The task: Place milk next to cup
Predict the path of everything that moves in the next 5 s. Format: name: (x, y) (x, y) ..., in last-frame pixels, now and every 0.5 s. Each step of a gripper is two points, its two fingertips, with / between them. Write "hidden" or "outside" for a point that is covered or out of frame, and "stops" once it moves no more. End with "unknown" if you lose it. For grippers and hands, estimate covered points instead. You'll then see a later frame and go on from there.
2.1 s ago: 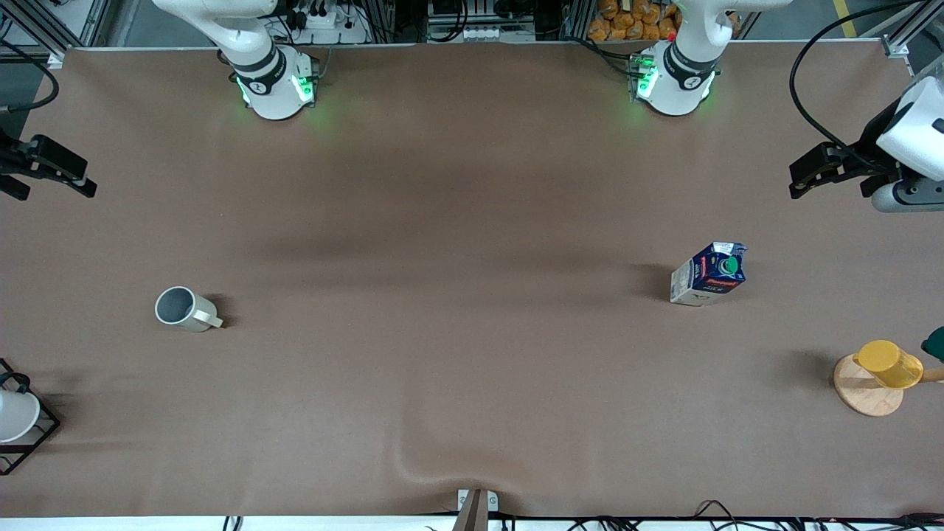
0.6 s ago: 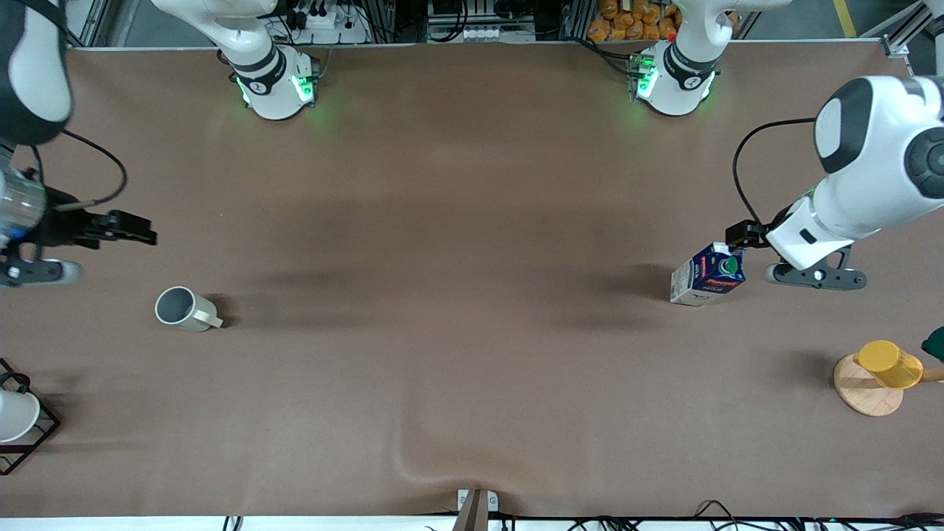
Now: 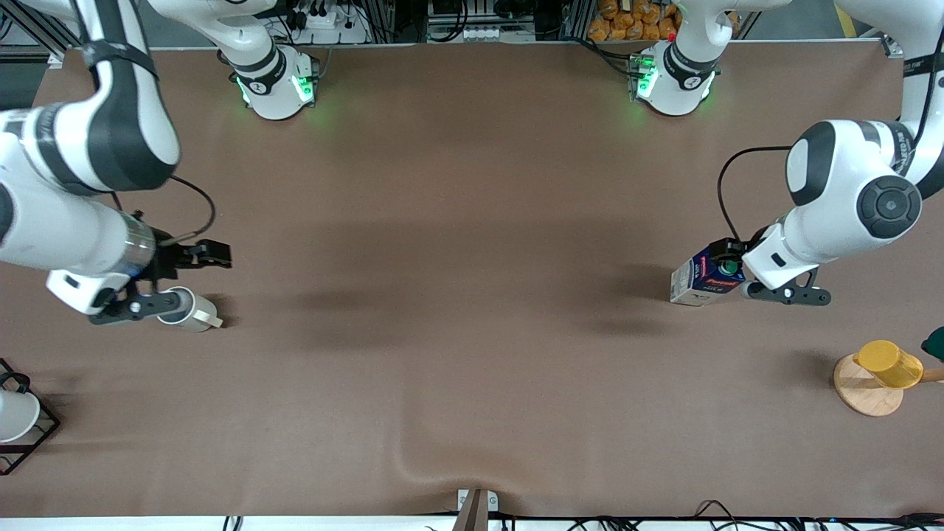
grey cup: (187, 308) (187, 308) (187, 308) (187, 308) (187, 308) (187, 308) (186, 316) (248, 333) (345, 336) (433, 318) (461, 315)
blue and white milk carton: (708, 274) (707, 276) (707, 279) (705, 282) (698, 289) (688, 276) (697, 264) (692, 259) (683, 258) (676, 255) (653, 248)
robot's left gripper: (716, 261)/(763, 265) (710, 263)/(755, 267) (710, 266)/(742, 270) (716, 275)/(735, 277) (711, 282)/(731, 284) (695, 263)/(717, 265) (709, 245)/(732, 247) (701, 237)/(725, 240) (693, 238)/(717, 240) (689, 237)/(713, 239) (664, 228)/(687, 231)
robot's right gripper: (179, 273)/(229, 262) (283, 299)/(328, 281) (227, 316)/(271, 301) (168, 315)/(210, 296) (170, 305)/(209, 286) (180, 295)/(209, 278) (190, 293)/(192, 292) (232, 321)/(234, 320) (352, 313)/(354, 311) (444, 290)/(446, 289) (464, 294)/(466, 292)

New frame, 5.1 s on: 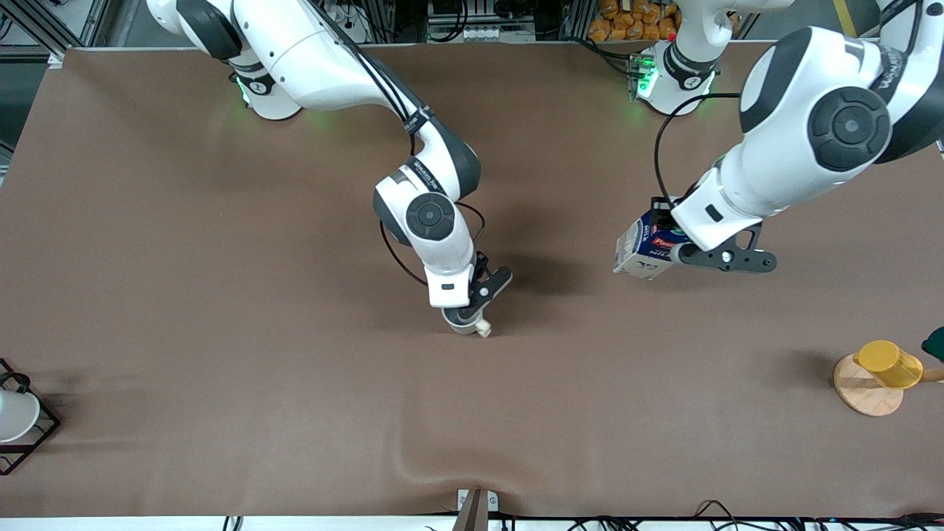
blue and white milk carton: (647, 246) (633, 240) (597, 234) (534, 234) (498, 256) (481, 266) stops
robot's left gripper: (659, 228)/(682, 231) (648, 225)/(671, 227) (615, 214)/(638, 216) (532, 215)/(553, 216) (492, 237)/(512, 238) (478, 255)/(497, 256) (473, 258)/(492, 260) (455, 263)/(498, 265) (473, 249)/(526, 251) (655, 260)/(711, 246) (738, 243)/(793, 227)
robot's right gripper: (464, 295)/(469, 289) (441, 310)/(471, 283) (296, 326)/(342, 302) (155, 265)/(207, 253) (95, 221)/(151, 215) (66, 199)/(125, 199) (45, 189)/(108, 191) (44, 190)/(107, 192) (63, 199)/(124, 200) (54, 197)/(116, 198) (46, 188)/(109, 188)

